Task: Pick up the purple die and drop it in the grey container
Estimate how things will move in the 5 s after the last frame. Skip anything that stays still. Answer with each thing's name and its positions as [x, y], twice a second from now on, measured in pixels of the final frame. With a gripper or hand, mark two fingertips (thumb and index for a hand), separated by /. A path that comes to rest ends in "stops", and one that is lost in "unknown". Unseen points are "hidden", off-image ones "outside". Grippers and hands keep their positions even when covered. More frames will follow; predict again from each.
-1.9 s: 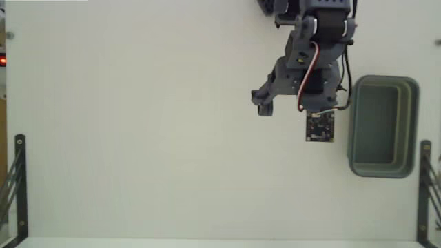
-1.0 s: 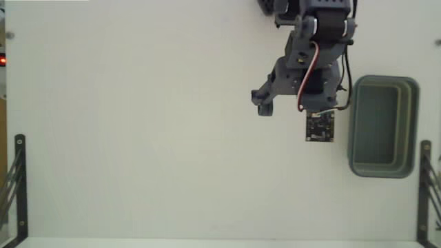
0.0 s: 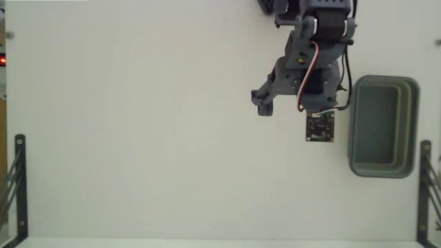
human hand: outside [141, 107]/[124, 127] [131, 71]/[110, 89] outside outside outside outside outside outside outside outside

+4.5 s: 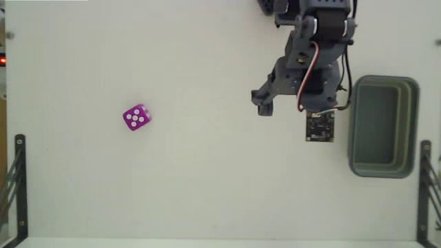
gripper: [298, 103]/[297, 46] [298, 103]/[297, 46] [298, 103]/[297, 46] [298, 103]/[297, 46] [298, 103]/[297, 46] [298, 103]/[297, 46] [298, 103]/[297, 46] [286, 102]/[291, 46] [263, 97]/[280, 45] [242, 88]/[270, 41] [225, 76]/[262, 36]

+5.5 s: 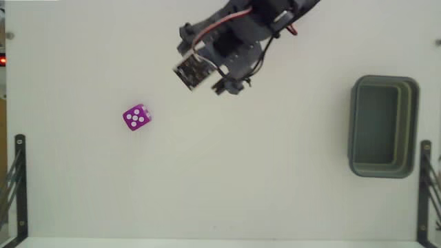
gripper: [209, 61]/[254, 29] [204, 55]/[251, 27] [204, 55]/[251, 27] [209, 62]/[254, 30] [207, 59]/[253, 28] [204, 61]/[251, 30] [185, 78]/[232, 46] [167, 94]/[214, 62] [153, 107]/[200, 74] [138, 120]/[186, 87] [131, 126]/[178, 93]

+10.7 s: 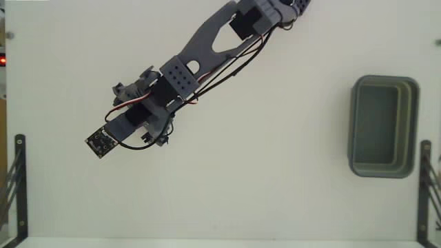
gripper: [132, 126]/[175, 96] [132, 126]/[173, 97] [132, 126]/[171, 99] [132, 126]/[169, 100] [132, 126]/[167, 102] [132, 126]/[164, 104] [132, 126]/[162, 105] [132, 126]/[160, 107] [131, 127]/[158, 108] [131, 127]/[155, 110] [131, 127]/[153, 112]

